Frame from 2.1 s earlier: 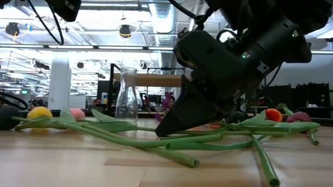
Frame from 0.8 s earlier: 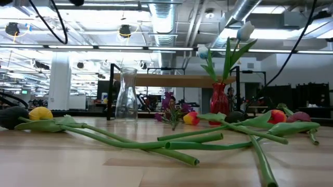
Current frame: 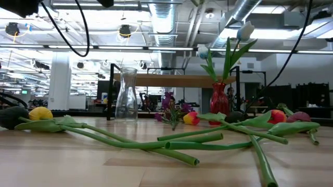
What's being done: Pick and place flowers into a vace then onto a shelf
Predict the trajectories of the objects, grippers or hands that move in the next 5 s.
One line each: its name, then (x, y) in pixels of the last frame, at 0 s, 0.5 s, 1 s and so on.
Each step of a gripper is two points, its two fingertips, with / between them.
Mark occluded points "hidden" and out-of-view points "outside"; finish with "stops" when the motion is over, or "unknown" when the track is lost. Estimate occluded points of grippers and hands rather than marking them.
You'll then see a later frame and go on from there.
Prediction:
pink tulip: (195, 3) (191, 4) (190, 5) (186, 5) (163, 9) (139, 13) (136, 16) (138, 17) (141, 17) (165, 12) (200, 6)

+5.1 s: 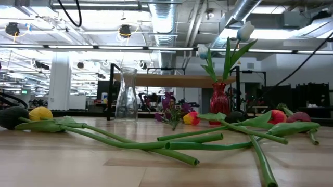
pink tulip: (208, 5) (216, 8) (225, 10) (223, 15) (220, 20) (225, 32) (226, 42) (226, 60) (228, 65) (232, 65) (233, 64)
robot's right gripper: outside outside outside (222, 3)/(222, 3) (218, 9)/(218, 9) (223, 22)/(223, 22) (223, 24)/(221, 29) (222, 37)/(219, 46) (224, 39)/(221, 48) (236, 41)/(233, 51) (240, 43)/(235, 53)

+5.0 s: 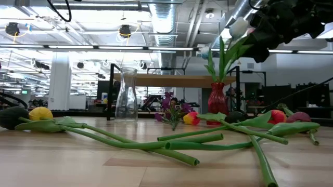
robot's left gripper: outside outside outside outside outside outside outside outside outside outside (119, 25)/(115, 22)
robot's right gripper: (240, 43)/(235, 53) (240, 45)/(235, 54) (244, 53)/(240, 60) (251, 51)/(248, 60) (260, 53)/(256, 62) (266, 51)/(265, 62) (274, 41)/(275, 55) (280, 40)/(282, 59) (261, 55)/(264, 80) (249, 58)/(253, 78) (250, 59)/(253, 78)

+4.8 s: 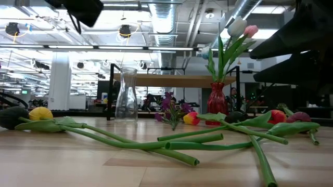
robot's left gripper: (98, 8)/(92, 3) (146, 45)/(145, 43) (163, 70)/(165, 70) (169, 68)/(172, 67) (162, 82)/(170, 79) (182, 89)/(196, 87) (171, 102)/(185, 102) (169, 117)/(182, 115) (169, 124)/(182, 123) (169, 128)/(183, 126) (163, 132)/(177, 131)
robot's right gripper: (250, 58)/(253, 78) (250, 60)/(253, 78) (247, 62)/(251, 78) (246, 66)/(248, 76) (246, 67)/(248, 77) (257, 74)/(254, 82) (278, 80)/(268, 87) stops

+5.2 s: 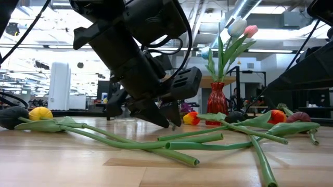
purple flower bunch: (173, 112) (185, 113) (195, 114) (191, 114) (180, 114) (170, 114) (164, 107) (159, 97) (144, 87) (169, 29) hidden
red and yellow tulip: (229, 125) (235, 126) (242, 128) stops
yellow tulip: (101, 132) (101, 132) (101, 132) (101, 132) (101, 132) (101, 132) (105, 127) (108, 123) stops
robot's left gripper: (163, 132)/(173, 132) (164, 135)/(166, 135) (162, 134)/(162, 134) (155, 132)/(155, 132) (140, 131)/(140, 131) (120, 130)/(120, 130) (101, 113)/(101, 113) (109, 80)/(109, 80) (78, 71)/(78, 71) (85, 14)/(85, 13) outside
robot's right gripper: (278, 82)/(268, 88) (278, 82)/(268, 88) (280, 83)/(269, 89) (280, 83)/(269, 89) (281, 83)/(270, 90) (281, 84)/(270, 90) (281, 83)/(270, 89) (281, 83)/(270, 89) (281, 83)/(270, 89) (284, 82)/(271, 90) (285, 76)/(271, 87)

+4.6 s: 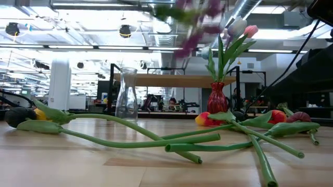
purple flower bunch: (177, 16) hidden hidden hidden hidden (216, 4) (182, 68) (156, 116) stops
robot's left gripper: outside outside outside outside outside outside outside outside (144, 41)/(144, 40) (150, 82)/(162, 80) (144, 122)/(162, 122)
robot's right gripper: (286, 82)/(272, 91) (281, 64)/(266, 78) outside outside outside outside outside outside/(178, 4) (216, 47)/(206, 56) (265, 80)/(241, 79) (264, 82)/(240, 79)

